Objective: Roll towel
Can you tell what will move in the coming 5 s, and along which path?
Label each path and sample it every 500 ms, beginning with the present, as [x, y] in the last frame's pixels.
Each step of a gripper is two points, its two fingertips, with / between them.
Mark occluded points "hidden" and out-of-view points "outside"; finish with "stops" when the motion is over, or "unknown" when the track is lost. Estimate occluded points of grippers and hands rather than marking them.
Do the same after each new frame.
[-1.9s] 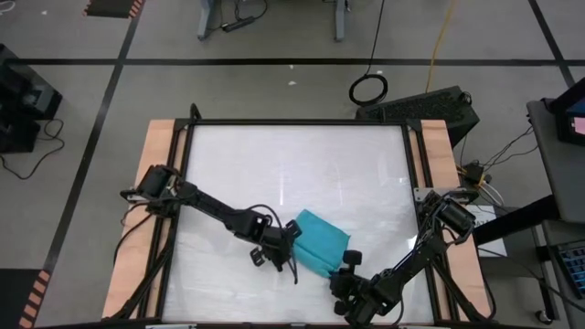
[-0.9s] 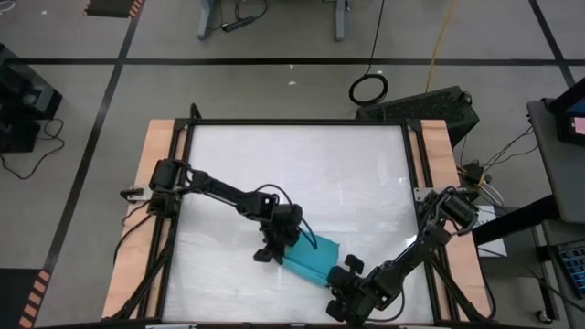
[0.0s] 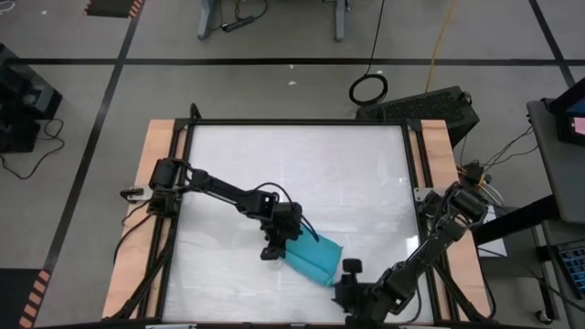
teal towel: [313, 257] [313, 256] [312, 252] [311, 247] [311, 243] [310, 241] [310, 240] [311, 242] [310, 253] stops
robot's left gripper: [285, 255]/[285, 256] [285, 254]/[285, 255] [286, 252]/[286, 252] [286, 250]/[285, 253] [289, 241]/[283, 250] [291, 242]/[284, 250] [286, 246]/[279, 253] [288, 244]/[283, 250] [283, 258]/[283, 259] [285, 254]/[285, 254] [285, 250]/[284, 250]
robot's right gripper: [332, 297]/[332, 286] [324, 293]/[323, 283] [324, 288]/[322, 278] [327, 275]/[328, 264] [329, 266]/[330, 263] [331, 263]/[331, 263] [331, 264]/[331, 264] [330, 266]/[330, 266] [331, 276]/[332, 276] [330, 271]/[330, 270] [329, 268]/[329, 267]

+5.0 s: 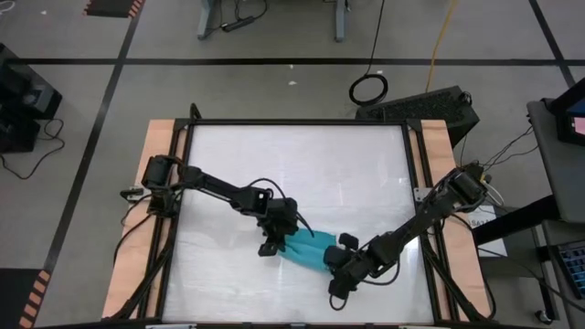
teal towel: [306, 250] [306, 251] [305, 252] [304, 252] [302, 252] [300, 252] [299, 253] [299, 256] [302, 260] [305, 267] [308, 271]
robot's left gripper: [285, 250]/[284, 250] [285, 247]/[285, 247] [284, 247]/[284, 248] [279, 253]/[279, 253] [278, 254]/[277, 255] [276, 247]/[274, 253] [274, 256]/[266, 264] [278, 247]/[273, 253] [288, 250]/[282, 254] [293, 255]/[287, 259] [290, 261]/[289, 261]
robot's right gripper: [328, 269]/[328, 268] [332, 278]/[332, 263] [329, 263]/[330, 254] [328, 274]/[328, 273] [318, 271]/[318, 271] [324, 272]/[324, 272] [318, 278]/[318, 277] [311, 281]/[311, 281] [311, 284]/[311, 283] [311, 290]/[312, 286] [322, 306]/[322, 295]

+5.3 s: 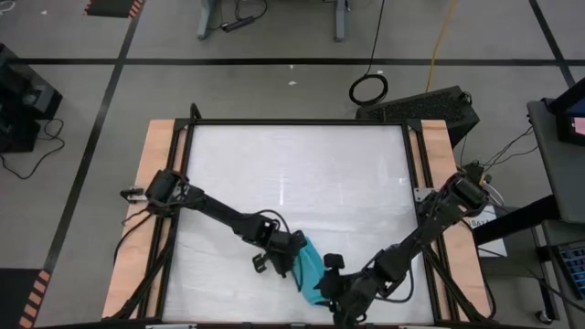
teal towel: [310, 271] [310, 272] [310, 272] [311, 272] [316, 271] [321, 269] [322, 268] [323, 266] [322, 252] [313, 227] [303, 208]
robot's left gripper: [287, 263]/[286, 263] [285, 264]/[285, 264] [286, 267]/[285, 268] [286, 268]/[284, 269] [299, 262]/[293, 268] [291, 270]/[279, 278] [297, 267]/[286, 275] [306, 255]/[295, 263] [304, 243]/[294, 251] [293, 216]/[287, 226] [285, 208]/[280, 218]
robot's right gripper: [316, 304]/[315, 291] [314, 309]/[314, 296] [312, 304]/[312, 292] [323, 291]/[326, 280] [329, 287]/[332, 279] [333, 282]/[334, 280] [333, 282]/[334, 280] [333, 283]/[334, 281] [336, 272]/[338, 270] [331, 239]/[332, 237] [325, 218]/[326, 216]

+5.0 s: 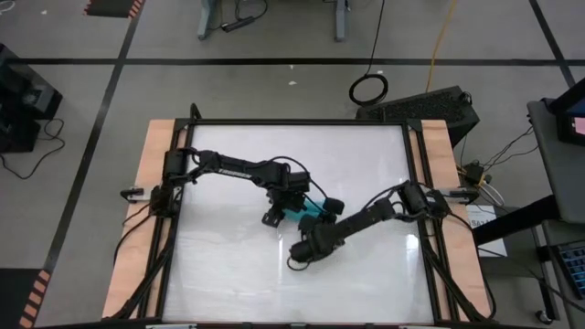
robot's left gripper: [285, 208]/[280, 218] [283, 199]/[278, 210] [266, 192]/[261, 205] [236, 195]/[232, 210] [235, 197]/[233, 211] [232, 193]/[232, 206] [231, 186]/[232, 197] [232, 192]/[232, 204] stops
robot's right gripper: [325, 218]/[326, 216] [320, 207]/[322, 202] [340, 198]/[343, 189] [367, 208]/[368, 198] [369, 231]/[367, 221] [375, 228]/[372, 218] [383, 233]/[379, 224] stops

